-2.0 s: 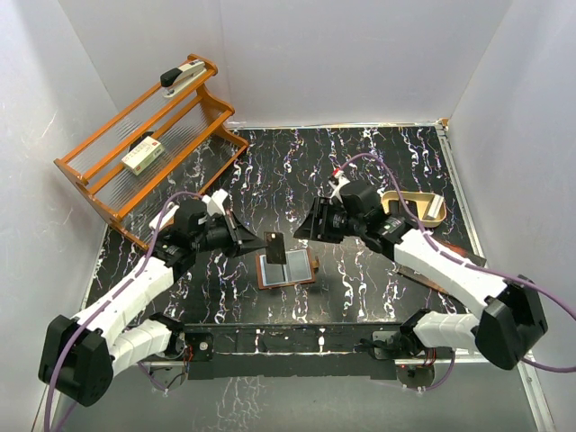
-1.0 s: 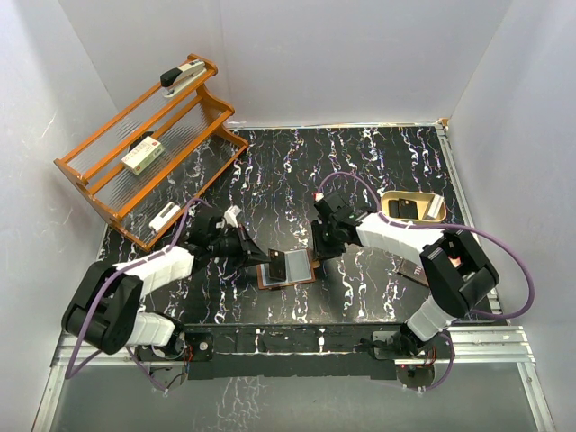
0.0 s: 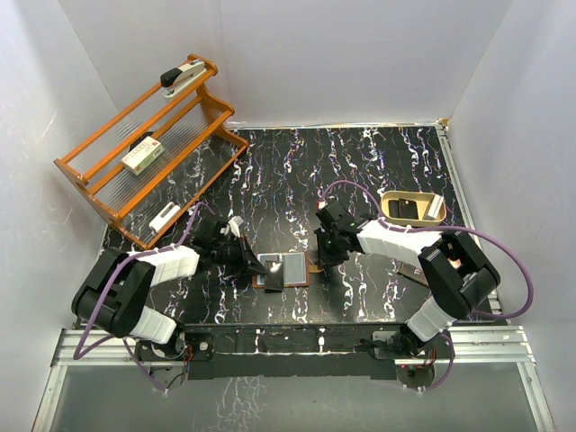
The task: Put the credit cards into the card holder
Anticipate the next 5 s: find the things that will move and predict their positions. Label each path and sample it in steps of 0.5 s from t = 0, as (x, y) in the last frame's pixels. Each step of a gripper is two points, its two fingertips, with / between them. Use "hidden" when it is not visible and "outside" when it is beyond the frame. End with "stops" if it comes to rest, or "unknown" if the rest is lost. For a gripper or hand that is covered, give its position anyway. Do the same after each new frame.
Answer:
robot's left gripper: (266, 272)/(266, 271) (266, 269)/(267, 268) (267, 268)/(268, 268) (269, 266)/(270, 265) (270, 263)/(271, 263) (268, 265)/(269, 264) (272, 265)/(273, 264) (276, 264)/(277, 264) (268, 265)/(269, 264) (265, 270)/(273, 268) (267, 273)/(276, 271)
robot's right gripper: (320, 266)/(322, 266) (320, 266)/(322, 266) (320, 266)/(323, 266) (319, 267)/(322, 267) (319, 267)/(322, 267) (319, 267)/(322, 267) (319, 268)/(321, 268) (317, 270)/(320, 270) (319, 274)/(322, 274) (316, 265)/(327, 266) (298, 261)/(305, 263)

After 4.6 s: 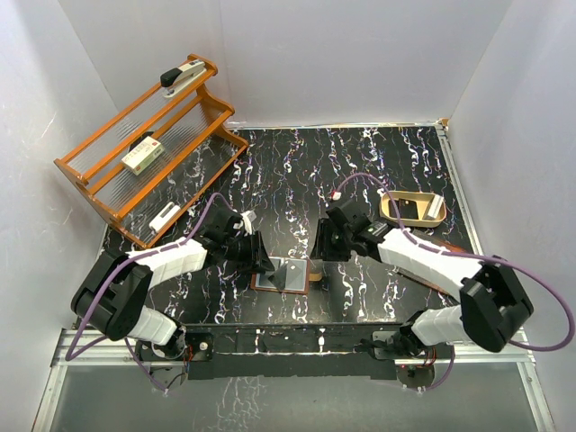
black credit card: (282, 276) (281, 276) (280, 277) (279, 277) (278, 277) (278, 276) (276, 276) (275, 276) (274, 277) (273, 280) (271, 282)
robot's left gripper: (265, 271)/(274, 269) (268, 273)/(276, 271) (273, 275)/(279, 273) (278, 277)/(282, 275) (267, 274)/(276, 272) (271, 275)/(278, 273) (273, 280)/(279, 278) (266, 273)/(274, 271) (269, 274)/(277, 272) (269, 277)/(276, 275) (258, 280)/(267, 277)
robot's right gripper: (312, 257)/(323, 258) (295, 263)/(302, 265) (293, 273)/(299, 275) (293, 273)/(297, 275) (293, 273)/(297, 275) (293, 273)/(297, 275) (293, 273)/(297, 274) (296, 271)/(302, 273) (292, 270)/(299, 273) (287, 267)/(293, 269) (294, 268)/(301, 270)

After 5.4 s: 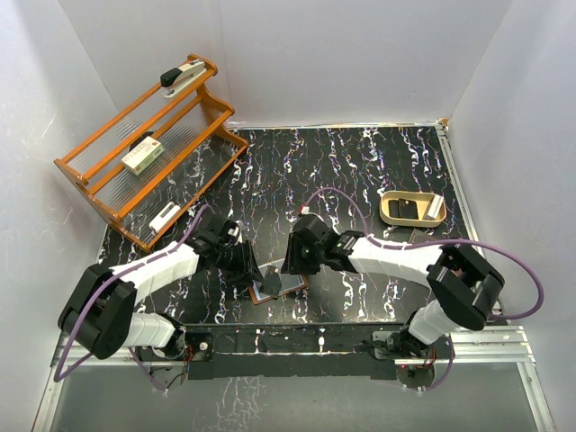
robot's left gripper: (253, 284)/(263, 280) (254, 289)/(263, 285) (257, 290)/(263, 287) (256, 291)/(257, 290) (253, 290)/(259, 288) (252, 292)/(260, 288) (255, 290)/(256, 290) (254, 289)/(255, 288) (256, 289)/(257, 288) (260, 282)/(262, 281) (257, 281)/(260, 280)
robot's right gripper: (282, 270)/(291, 271) (273, 281)/(282, 281) (269, 281)/(277, 282) (269, 281)/(276, 282) (268, 281)/(276, 282) (264, 283)/(272, 283) (263, 284)/(271, 285) (266, 283)/(273, 283) (279, 265)/(294, 262) (302, 258)/(316, 255) (318, 268)/(320, 268)

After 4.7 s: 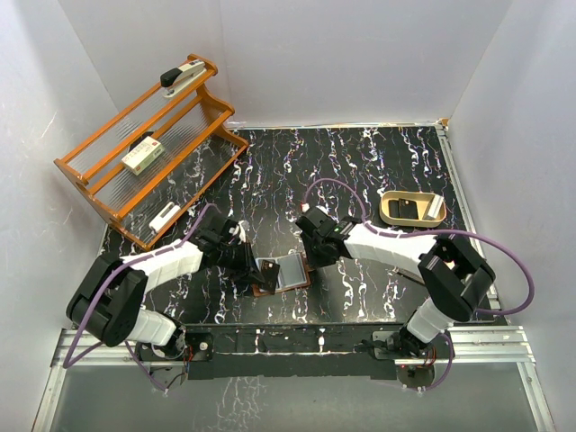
black credit card: (269, 277) (264, 279) (266, 274) (274, 267) (276, 270) stops
robot's left gripper: (261, 281)/(262, 280) (254, 284)/(257, 283) (260, 278)/(262, 277) (270, 270)/(270, 269) (270, 279)/(271, 278) (271, 279)/(272, 279) (274, 278)/(275, 277) (270, 275)/(271, 275) (274, 278)/(275, 278) (276, 281)/(277, 280) (272, 277)/(281, 272)
robot's right gripper: (311, 266)/(317, 265) (321, 269)/(323, 268) (322, 271)/(324, 270) (322, 271)/(324, 271) (322, 271)/(324, 271) (322, 271)/(324, 271) (322, 272)/(324, 272) (322, 273)/(325, 273) (322, 273)/(324, 273) (321, 273)/(323, 273) (318, 276)/(320, 276)

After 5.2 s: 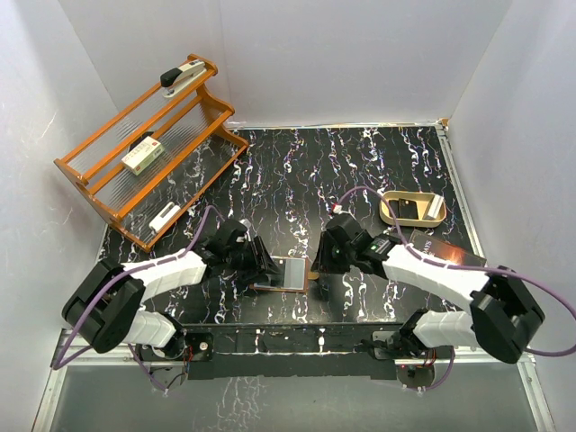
robot's left gripper: (268, 278)/(279, 272) (267, 273)/(280, 267) (277, 273)/(286, 268) (282, 272)/(290, 268) (275, 266)/(287, 260) (254, 268)/(266, 259) (255, 271)/(267, 261) (257, 273)/(269, 264) (263, 269)/(269, 264) (269, 266)/(276, 260) (282, 267)/(289, 261)
robot's right gripper: (313, 268)/(319, 269) (303, 260)/(311, 261) (306, 271)/(312, 272) (303, 269)/(307, 270) (310, 262)/(316, 262) (281, 267)/(288, 267) (281, 274)/(283, 274) (281, 273)/(283, 273) (281, 274)/(283, 274) (282, 272)/(288, 272) (306, 245)/(316, 245)

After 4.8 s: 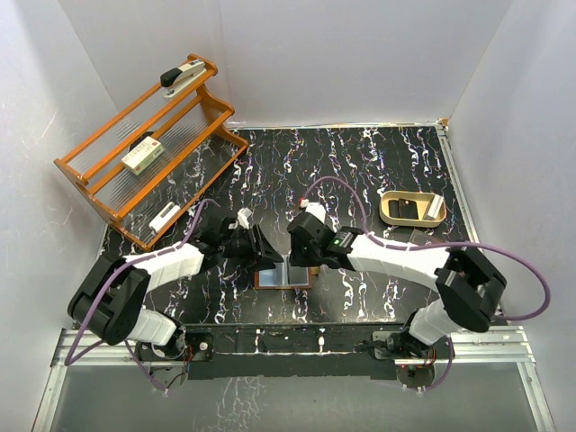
black credit card: (408, 209) hidden (408, 209) (408, 209) (408, 209) (408, 209) (406, 209) (390, 207) (374, 206) (352, 210) (318, 222)
robot's left gripper: (276, 266)/(283, 260) (287, 272)/(295, 267) (262, 260)/(283, 254) (240, 252)/(269, 252) (231, 254)/(261, 256) (230, 253)/(260, 255) (230, 253)/(260, 255) (230, 253)/(259, 255) (226, 255)/(256, 254) (255, 252)/(272, 246) (280, 234)/(286, 227)
robot's right gripper: (292, 259)/(301, 259) (345, 206)/(357, 208) (389, 187)/(402, 190) (406, 194)/(421, 197) (422, 198)/(440, 200) (432, 206)/(440, 206) (435, 203)/(439, 204) (433, 203)/(435, 203) (428, 185)/(431, 185) (357, 205)/(359, 206) (322, 220)/(323, 221)

